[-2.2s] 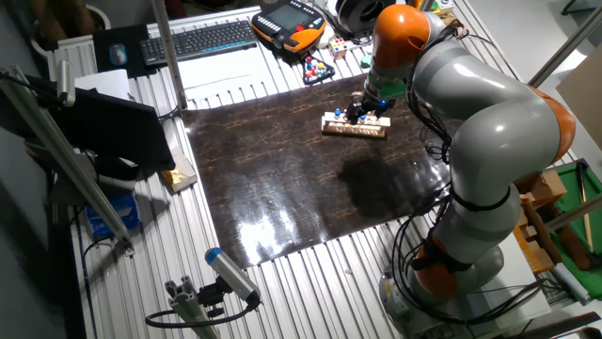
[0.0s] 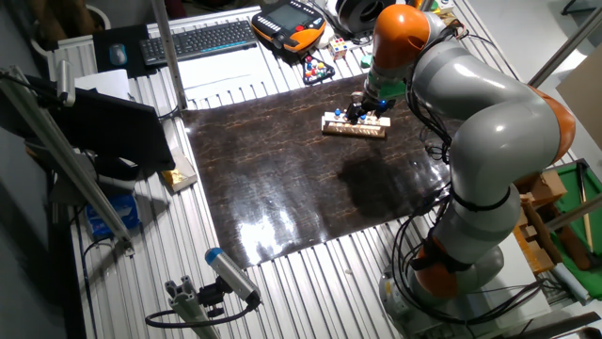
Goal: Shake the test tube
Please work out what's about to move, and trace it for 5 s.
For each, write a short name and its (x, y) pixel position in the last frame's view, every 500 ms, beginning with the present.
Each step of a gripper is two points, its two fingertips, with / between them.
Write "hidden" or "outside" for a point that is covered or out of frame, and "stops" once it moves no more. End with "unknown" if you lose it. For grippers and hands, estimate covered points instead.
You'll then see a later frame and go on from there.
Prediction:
gripper: (351, 122)/(375, 116) (351, 122)/(375, 116) (351, 122)/(375, 116) (354, 121)/(371, 119) (360, 121)/(364, 121) (360, 120)/(360, 120) (359, 121)/(359, 121) stops

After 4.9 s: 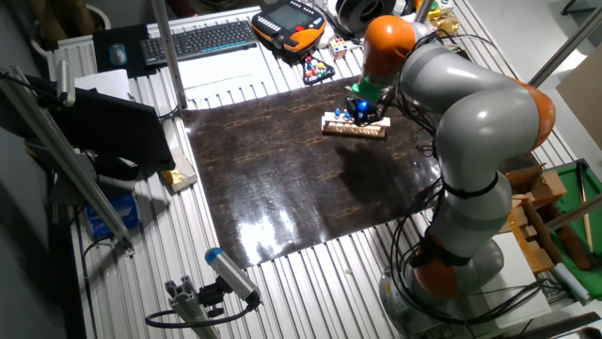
gripper: (355, 123)/(355, 123) (356, 119)/(356, 119) (354, 119)/(354, 119) (351, 118)/(351, 118) (351, 118)/(351, 118) (351, 118)/(351, 118) (351, 118)/(351, 118) (350, 117)/(350, 117) (349, 114)/(351, 117) (347, 107)/(353, 119) (345, 107)/(350, 119)

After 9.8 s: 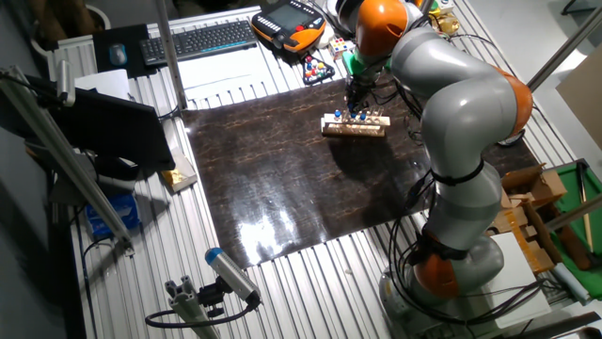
clear test tube with blue cap: (351, 112) (352, 111) (351, 111) (352, 110) (353, 108) (353, 105) (350, 103) (341, 105) (339, 106) (350, 104) (343, 106)
gripper: (348, 105)/(350, 109) (348, 105)/(350, 109) (348, 105)/(350, 109) (348, 105)/(351, 109) (349, 102)/(351, 106) (349, 99)/(353, 104) (346, 97)/(350, 101) (336, 99)/(341, 102) (332, 100)/(337, 102) (345, 98)/(350, 99) (344, 97)/(350, 98)

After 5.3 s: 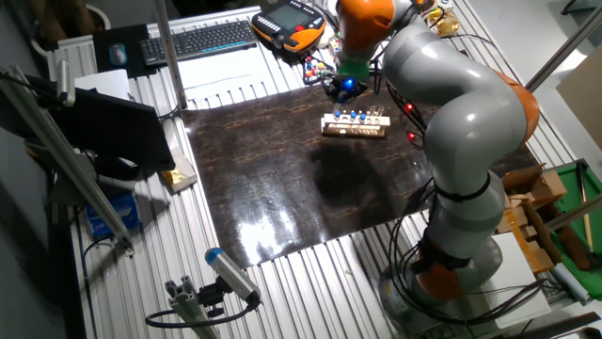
clear test tube with blue cap: (336, 108) (335, 108) (341, 107) (348, 105) (345, 107) (334, 112) (331, 115) (334, 113) (343, 107) (350, 105) (341, 108)
gripper: (334, 101)/(340, 101) (333, 102)/(339, 102) (341, 100)/(347, 99) (345, 99)/(351, 96) (339, 105)/(345, 103) (329, 110)/(335, 110) (328, 110)/(333, 111) (334, 107)/(340, 107) (345, 100)/(351, 99) (344, 101)/(350, 98) (333, 107)/(338, 106)

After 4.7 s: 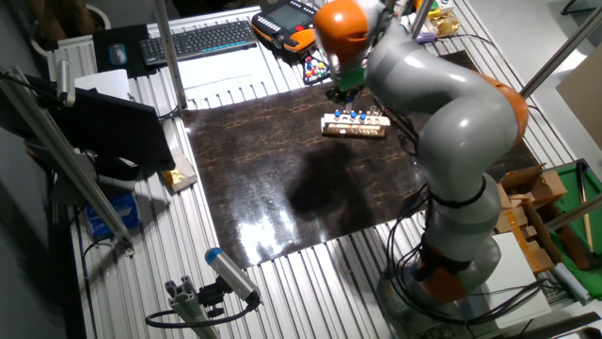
clear test tube with blue cap: (350, 105) (336, 110) (330, 113) (332, 111) (338, 110) (342, 108) (346, 106) stops
gripper: (342, 102)/(348, 100) (330, 108)/(336, 106) (327, 107)/(333, 107) (330, 106)/(336, 107) (338, 103)/(344, 102) (344, 99)/(349, 98) (348, 99)/(353, 97) (348, 99)/(353, 98) (346, 100)/(352, 99) stops

